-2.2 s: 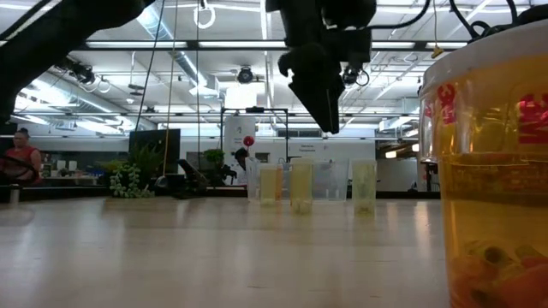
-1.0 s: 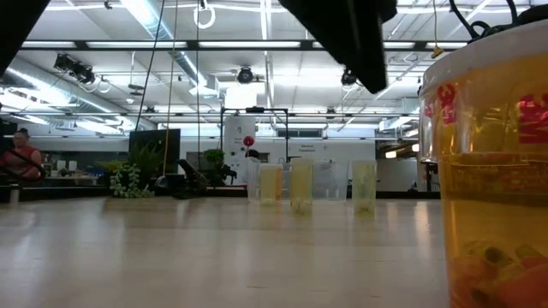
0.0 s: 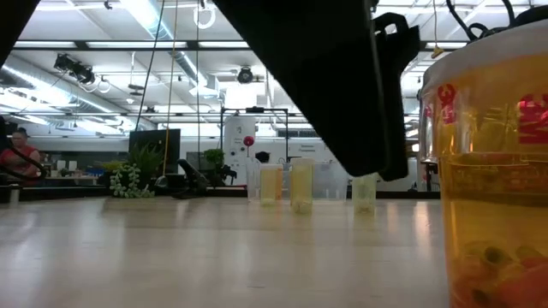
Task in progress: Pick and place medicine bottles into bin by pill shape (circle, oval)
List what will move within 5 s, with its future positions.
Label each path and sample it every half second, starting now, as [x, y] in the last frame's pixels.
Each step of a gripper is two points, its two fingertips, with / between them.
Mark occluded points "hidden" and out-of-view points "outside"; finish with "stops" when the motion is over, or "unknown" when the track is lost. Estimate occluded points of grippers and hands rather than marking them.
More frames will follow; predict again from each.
orange pill bottle: [527, 181] [527, 181] [529, 185] [530, 190] [507, 184] [448, 119] [393, 95] [356, 116] [331, 130] [327, 138] [329, 146]
robot's left gripper: [400, 176]/[378, 168] [436, 168]/[440, 141] [512, 150]/outside [530, 142]/outside [516, 145]/outside [436, 87]/[441, 62] [391, 87]/[394, 75] [351, 113]/[355, 108] [328, 123]/[332, 120] [330, 137]/[335, 134] [330, 141]/[335, 138]

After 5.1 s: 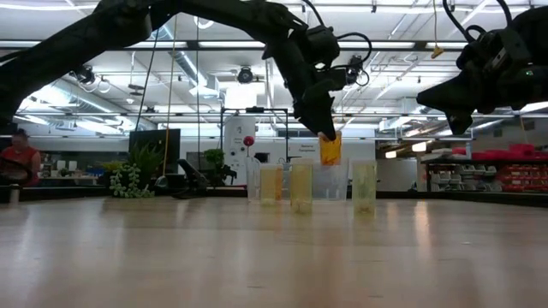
orange pill bottle: [330, 148] [325, 151] [329, 168] [328, 173] [326, 182] stops
robot's left gripper: [329, 141]/[334, 139] [324, 144]/[330, 141] [328, 161]/[334, 160] [327, 163]/[333, 161] [324, 164]/[331, 162] [322, 138]/[325, 135] [316, 126]/[312, 121] [298, 114]/[288, 113] [293, 144]/[281, 146] [297, 110]/[290, 112] [271, 123]/[266, 123]
robot's right gripper: [417, 98]/[415, 101] [417, 98]/[415, 102] [417, 99]/[415, 103] [417, 100]/[415, 103] [417, 100]/[415, 103] [416, 100]/[415, 104] [416, 101]/[415, 104] [416, 101]/[415, 104] [414, 66]/[412, 70] [404, 45]/[403, 50] [368, 84]/[368, 88]

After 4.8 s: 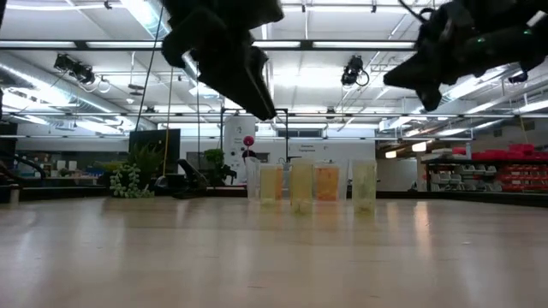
pale yellow pill bottle: [364, 186] [364, 186] [364, 186] [364, 186] [364, 186] [364, 186] [364, 186] [363, 186] [374, 172] [443, 137] hidden
robot's left gripper: [275, 117]/[269, 118] [266, 138]/[263, 137] [263, 158]/[262, 155] [269, 169]/[269, 168] [267, 170]/[268, 171] [267, 170]/[268, 170] [266, 171]/[267, 172] [266, 171]/[267, 172] [266, 171]/[267, 172] [266, 170]/[268, 171] [273, 160]/[274, 161]
robot's right gripper: [383, 78]/[382, 82] [353, 89]/[353, 92] [331, 89]/[331, 91] [340, 120]/[337, 123] [348, 138]/[342, 139] [350, 149]/[344, 148] [359, 165]/[351, 163] [362, 169]/[356, 167] [372, 152]/[366, 152] [440, 111]/[429, 118] outside

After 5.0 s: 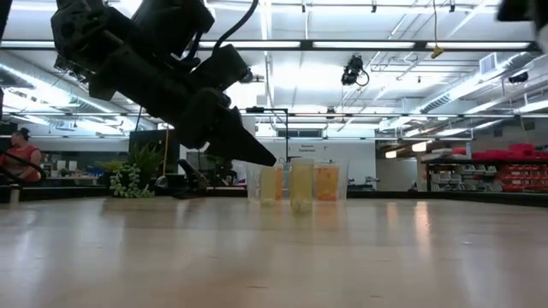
robot's left gripper: [273, 160]/[274, 161] [274, 161]/[276, 163] [275, 159]/[277, 161] [275, 159]/[277, 161] [275, 159]/[277, 161] [275, 159]/[277, 161] [275, 159]/[277, 161] [273, 163]/[274, 165] [264, 175]/[266, 177] [261, 184]/[260, 185] [235, 180]/[234, 181]
robot's right gripper: outside outside outside outside outside outside outside outside [511, 110]/[505, 122] [400, 136]/[398, 146] [334, 126]/[333, 135]

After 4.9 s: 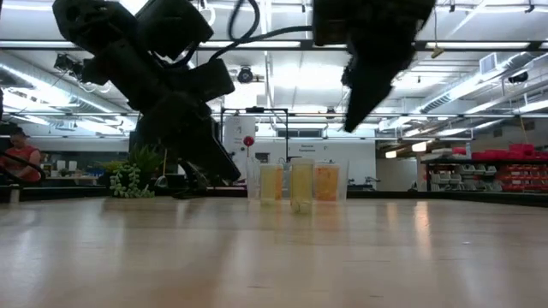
pale yellow pill bottle: [301, 186] [301, 186] [301, 186] [301, 186] [307, 184] [343, 155] [443, 105] [541, 86] hidden hidden hidden
robot's left gripper: [240, 177]/[239, 178] [225, 182]/[224, 182] [221, 181]/[223, 182] [221, 181]/[223, 182] [221, 181]/[223, 182] [222, 180]/[223, 181] [224, 178]/[225, 179] stops
robot's right gripper: [347, 119]/[346, 131] [301, 124]/[300, 128] [289, 132]/[286, 134] [296, 166]/[292, 164] [297, 169]/[295, 169] [331, 141]/[326, 145] [426, 75]/[415, 89] outside/[546, 71] outside outside outside

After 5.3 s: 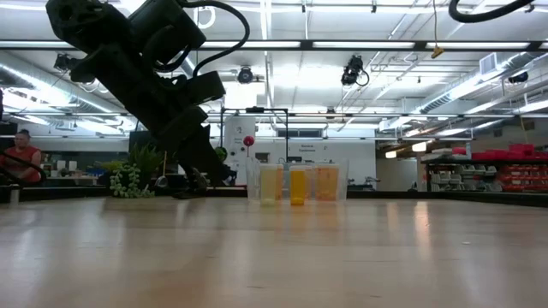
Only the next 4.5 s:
pale yellow pill bottle: [268, 185] [268, 185] [268, 185] [268, 185] [268, 185] [268, 185] [268, 185] [271, 183] [291, 170] [327, 145]
robot's left gripper: [226, 177]/[227, 177] [226, 177]/[227, 177] [226, 177]/[227, 177] [226, 177]/[227, 178] [238, 164]/[243, 165] [253, 180]/[262, 186] [265, 195]/[276, 199] [273, 198]/[279, 201] [297, 189]/[300, 189] [335, 166]/[339, 164]
robot's right gripper: outside outside outside [481, 102]/[481, 111] [373, 100]/[374, 107] [353, 97]/[353, 104] [352, 96]/[352, 102] [355, 94]/[355, 100] [348, 82]/[347, 91] [353, 107]/[349, 115]

